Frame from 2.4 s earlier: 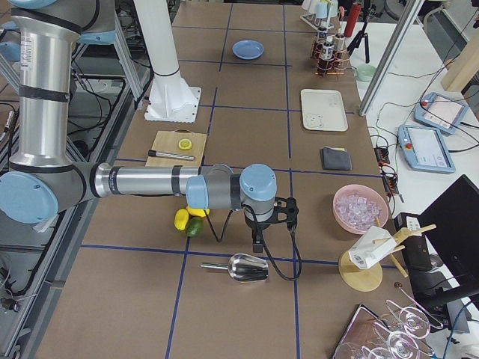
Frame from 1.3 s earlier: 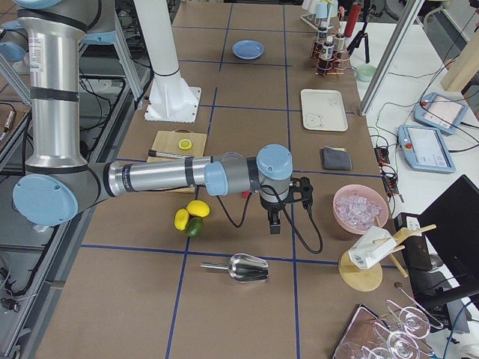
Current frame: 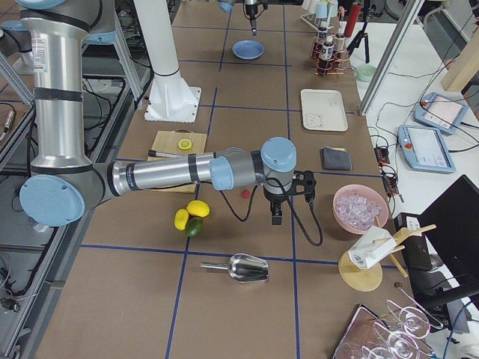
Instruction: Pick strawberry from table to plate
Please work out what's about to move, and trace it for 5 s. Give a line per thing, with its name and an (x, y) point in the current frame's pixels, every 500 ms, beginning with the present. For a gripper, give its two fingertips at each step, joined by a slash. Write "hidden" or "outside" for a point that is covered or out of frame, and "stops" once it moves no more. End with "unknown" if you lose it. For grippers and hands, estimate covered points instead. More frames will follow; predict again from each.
blue plate: (248, 49) (248, 49) (248, 49) (248, 49) (248, 49) (248, 49) (248, 49) (249, 43) (253, 47) (259, 62) (264, 78)
robot's left gripper: (253, 32)/(254, 36) (250, 38)/(251, 42) (250, 40)/(250, 44) (250, 42)/(250, 44) (250, 43)/(250, 44) (249, 44)/(250, 45) (249, 45)/(249, 45) (246, 43)/(246, 43) (253, 34)/(253, 34) (261, 50)/(261, 50) (261, 70)/(261, 70)

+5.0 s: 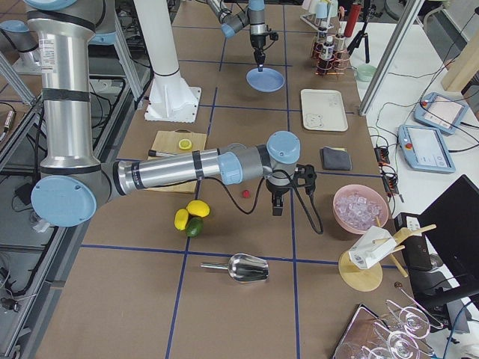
blue plate: (265, 79) (255, 95) (252, 102) stops
small red strawberry: (245, 194) (245, 194) (245, 194) (245, 194) (245, 194) (245, 194) (245, 194) (245, 194) (245, 194) (246, 191) (250, 182)
robot's left gripper: (260, 72)/(260, 72) (248, 89)/(249, 89) (246, 93)/(246, 94) (247, 89)/(249, 91) (254, 72)/(258, 77) (263, 58)/(267, 64) (265, 57)/(268, 63) (265, 57)/(268, 63) (265, 57)/(268, 62) (265, 57)/(268, 62) (268, 54)/(272, 59)
robot's right gripper: (276, 188)/(276, 212) (277, 181)/(277, 204) (277, 180)/(277, 203) (275, 177)/(275, 199) (271, 169)/(271, 189) (259, 172)/(259, 191) (251, 180)/(250, 198) (248, 185)/(247, 201) (246, 186)/(245, 200) (245, 190)/(245, 198) (248, 185)/(248, 191)

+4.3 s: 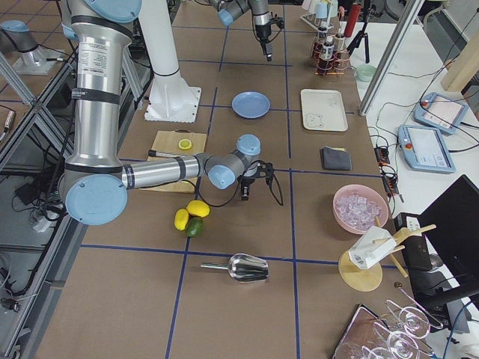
small red strawberry: (245, 194) (249, 185) (251, 169) (254, 140) (256, 111) (256, 98) (254, 102) stops
robot's left gripper: (265, 56)/(268, 62) (265, 56)/(269, 62) (276, 42)/(279, 49) (284, 23)/(283, 32) (286, 6)/(283, 16) outside/(283, 9) outside/(283, 9) outside/(283, 9) outside/(283, 8) outside/(280, 4) outside/(273, 1)
robot's right gripper: (245, 188)/(245, 199) (246, 189)/(246, 195) (255, 165)/(255, 172) (261, 116)/(262, 122) (259, 95)/(259, 100) (253, 97)/(253, 102) (251, 103)/(251, 107) (251, 102)/(251, 109) (252, 90)/(252, 102) (264, 91)/(265, 105) (280, 132)/(284, 149)

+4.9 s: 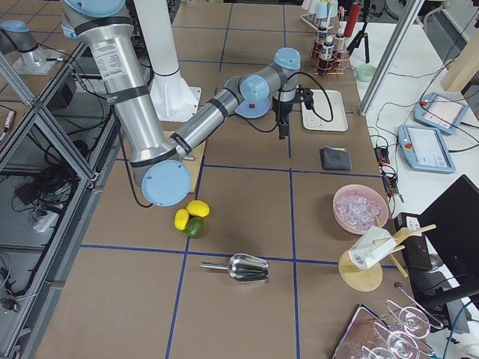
robot's right gripper: (278, 121)/(281, 137) (284, 176)/(289, 198) (275, 219)/(278, 246) (268, 231)/(271, 258) (265, 235)/(268, 263) (263, 236)/(267, 264) (264, 236)/(268, 264) (267, 235)/(270, 263) (273, 234)/(273, 262) stops

